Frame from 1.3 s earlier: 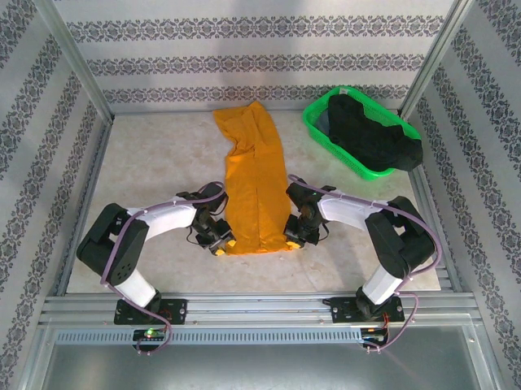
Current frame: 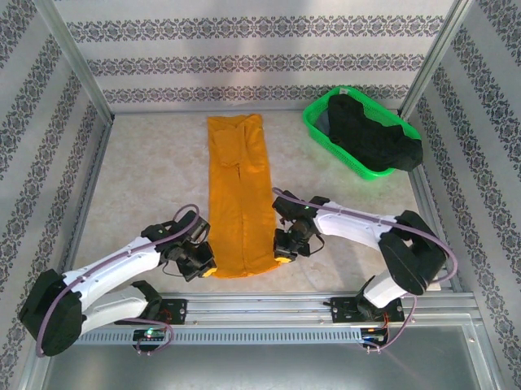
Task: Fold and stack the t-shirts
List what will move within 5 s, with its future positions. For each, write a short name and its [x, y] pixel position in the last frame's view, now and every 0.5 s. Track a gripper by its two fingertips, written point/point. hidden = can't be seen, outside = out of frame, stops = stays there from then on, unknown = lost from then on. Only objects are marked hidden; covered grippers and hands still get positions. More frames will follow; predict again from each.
orange t-shirt: [241, 197] [240, 177] [239, 167] [239, 167] [239, 167] [239, 167] [239, 168] [239, 169] [239, 168] [238, 164] [235, 161]
robot's left gripper: [213, 271]/[213, 271] [215, 217]/[215, 216] [213, 177]/[213, 177] [201, 188]/[211, 177] [210, 224]/[217, 213] [219, 208]/[219, 207] [213, 226]/[213, 226] [211, 193]/[211, 192] [208, 145]/[210, 140] [216, 166]/[222, 153] [244, 196]/[247, 179]
robot's right gripper: [279, 260]/[280, 260] [268, 209]/[269, 209] [264, 169]/[265, 169] [267, 161]/[281, 169] [269, 206]/[281, 213] [270, 208]/[270, 208] [270, 227]/[270, 228] [263, 192]/[263, 192] [252, 128]/[256, 133] [263, 136]/[272, 146] [286, 159]/[295, 169]

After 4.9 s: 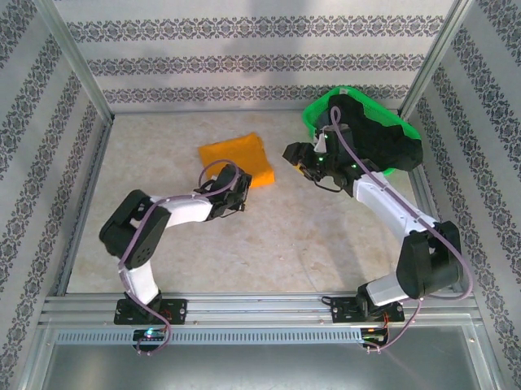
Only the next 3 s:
orange t-shirt: [237, 163] [228, 155] [155, 141] [146, 141] stops
robot's left gripper: [244, 197]/[248, 180] [238, 173]/[238, 173] [162, 154]/[162, 154] [146, 157]/[146, 156] [135, 171]/[151, 150] [142, 193]/[173, 188] [144, 189]/[172, 185]
robot's right gripper: [284, 155]/[293, 164] [287, 163]/[297, 172] [285, 165]/[295, 174] [283, 165]/[292, 174] [296, 160]/[316, 174] [338, 185]/[368, 190] [346, 176]/[375, 180]

